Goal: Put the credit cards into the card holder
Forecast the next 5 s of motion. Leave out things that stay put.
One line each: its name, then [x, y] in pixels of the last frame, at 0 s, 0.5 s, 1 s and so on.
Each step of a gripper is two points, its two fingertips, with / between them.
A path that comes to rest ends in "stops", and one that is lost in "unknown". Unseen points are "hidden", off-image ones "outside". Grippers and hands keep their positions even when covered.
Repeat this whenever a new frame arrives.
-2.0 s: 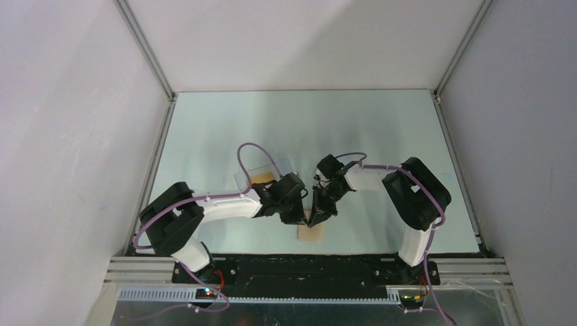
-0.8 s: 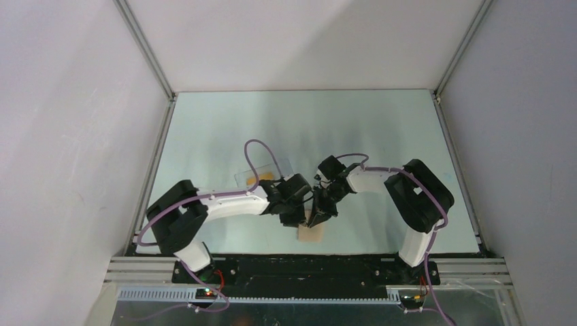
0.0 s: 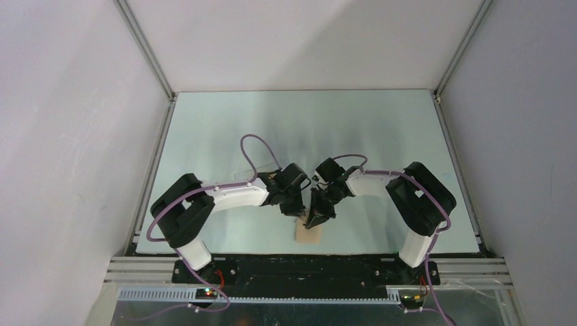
robot's left gripper: [302, 214]/[304, 214] [303, 214]/[304, 214] [303, 214]/[304, 214] [304, 214]/[304, 214] [304, 214]/[305, 214] [305, 214]/[305, 214] [305, 214]/[305, 214] [306, 215]/[306, 215] [306, 214]/[306, 214] [302, 219]/[302, 219] [300, 226]/[300, 226]
robot's right gripper: [307, 228]/[307, 228] [307, 227]/[307, 227] [308, 228]/[308, 228] [306, 216]/[312, 219] [305, 222]/[310, 224] [304, 221]/[304, 221] [306, 221]/[306, 221] [307, 227]/[307, 227] stops

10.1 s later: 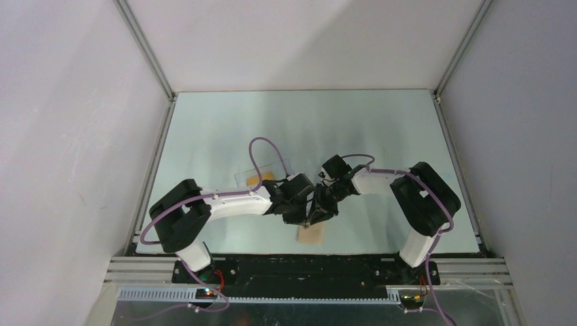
robot's left gripper: [305, 223]/[305, 223] [305, 224]/[305, 224] [305, 224]/[305, 224] [306, 223]/[306, 223] [306, 225]/[306, 225] [304, 229]/[304, 229] [303, 228]/[303, 228] [304, 229]/[304, 229] [304, 229]/[304, 229] [267, 195]/[287, 189] [190, 185]/[211, 173]
robot's right gripper: [306, 221]/[310, 223] [307, 223]/[308, 224] [308, 225]/[308, 225] [309, 226]/[309, 226] [309, 226]/[309, 226] [308, 226]/[308, 226] [308, 226]/[308, 226] [308, 226]/[308, 226] [306, 225]/[308, 225] [314, 194]/[335, 197] [371, 171]/[395, 175]

